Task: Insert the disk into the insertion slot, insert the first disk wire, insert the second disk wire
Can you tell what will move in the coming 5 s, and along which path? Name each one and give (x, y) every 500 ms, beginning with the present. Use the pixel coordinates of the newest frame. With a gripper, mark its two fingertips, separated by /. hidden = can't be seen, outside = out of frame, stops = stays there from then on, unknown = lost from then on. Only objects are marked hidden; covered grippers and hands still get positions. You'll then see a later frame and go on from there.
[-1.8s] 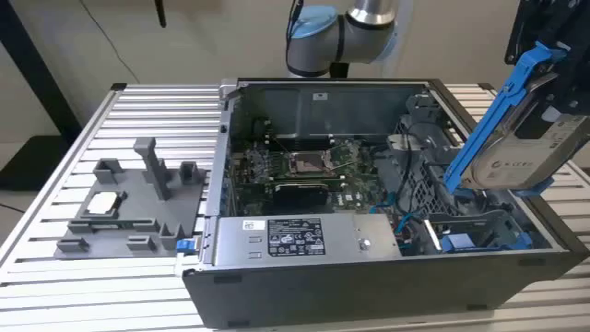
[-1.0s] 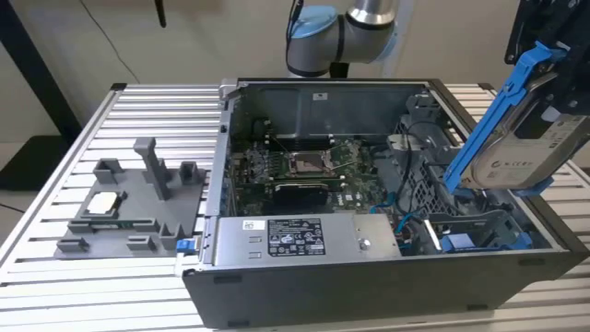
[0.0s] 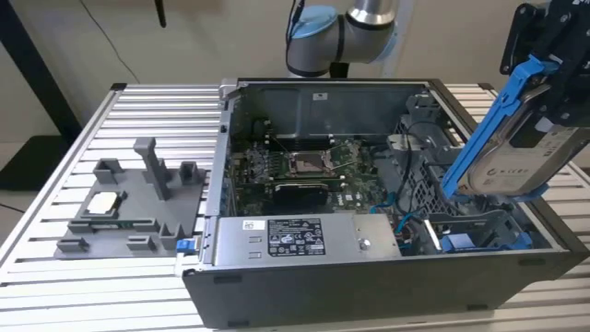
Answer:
hard disk in blue caddy: (530, 136) (524, 145) (519, 153) (514, 161) (511, 167) (509, 170) (505, 176) (502, 181) (500, 185) stops
gripper: (504, 130)/(518, 145) (501, 138)/(515, 154) (498, 146)/(511, 162) (495, 153)/(508, 169) (494, 158)/(506, 174) (492, 161)/(504, 176) (489, 167)/(501, 182) (486, 172)/(498, 188) (484, 177)/(496, 192) (485, 176)/(496, 191) (480, 178)/(491, 193)

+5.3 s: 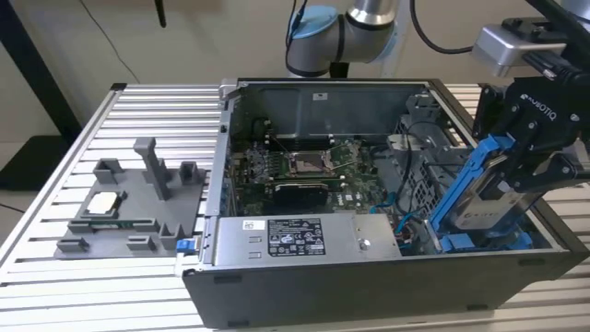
hard disk in blue caddy: (494, 190) (481, 211) (465, 236) stops
gripper: (478, 181)/(488, 196) (475, 178)/(490, 198) (478, 169)/(492, 189) (476, 166)/(491, 186) (476, 166)/(490, 185) (476, 164)/(490, 184) (476, 164)/(489, 183) (473, 161)/(486, 180) (470, 156)/(481, 176) (467, 152)/(477, 172) (468, 157)/(477, 176)

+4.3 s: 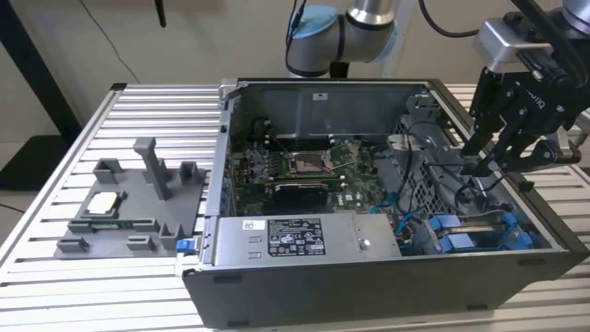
black disk wire: (448, 167) (448, 167) (448, 167) (448, 167) (448, 169) (449, 170) (449, 172) (450, 174) (451, 176) stops
gripper: (468, 153)/(479, 173) (467, 155)/(477, 174) (469, 164)/(473, 172) (470, 166)/(473, 172) (472, 172)/(476, 178) (475, 177)/(479, 183) (476, 179)/(480, 185) (477, 182)/(481, 188) (480, 186)/(484, 192) (482, 189)/(487, 195) (483, 190)/(488, 196)

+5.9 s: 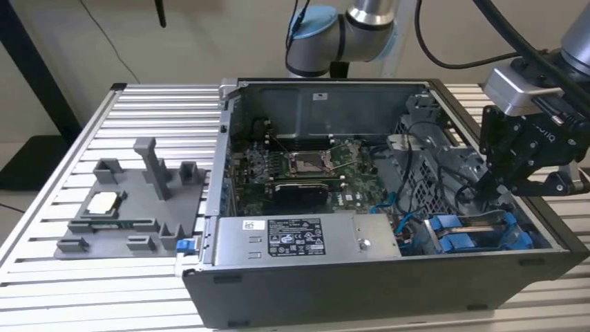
black disk wire: (454, 178) (455, 179) (456, 179) (459, 180) (461, 181) (464, 182) stops
gripper: (484, 190)/(488, 196) (484, 190)/(488, 196) (484, 193)/(488, 199) (486, 200)/(490, 206) (487, 204)/(491, 210) (490, 207)/(494, 213) (493, 207)/(497, 213) (492, 208)/(496, 214) (491, 209)/(495, 215) (490, 210)/(493, 216) (487, 212)/(491, 219)

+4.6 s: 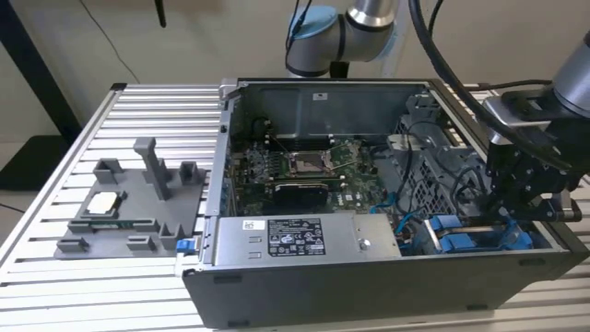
gripper: (489, 211)/(493, 217) (487, 212)/(491, 219) (491, 203)/(497, 214) (498, 192)/(505, 203) (502, 189)/(509, 200) (504, 182)/(512, 193) (512, 177)/(520, 188) (522, 178)/(530, 189) (523, 180)/(531, 191) stops

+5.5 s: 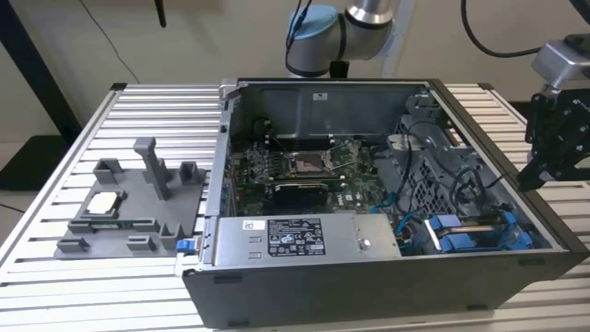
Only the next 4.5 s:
gripper: (526, 181)/(529, 185) (523, 173)/(525, 177) (506, 171)/(509, 175) (488, 171)/(491, 175) (470, 172)/(473, 176) (455, 177)/(457, 181) (454, 178)/(456, 182) (458, 180)/(460, 184) (459, 186)/(461, 190) (462, 192)/(464, 196)

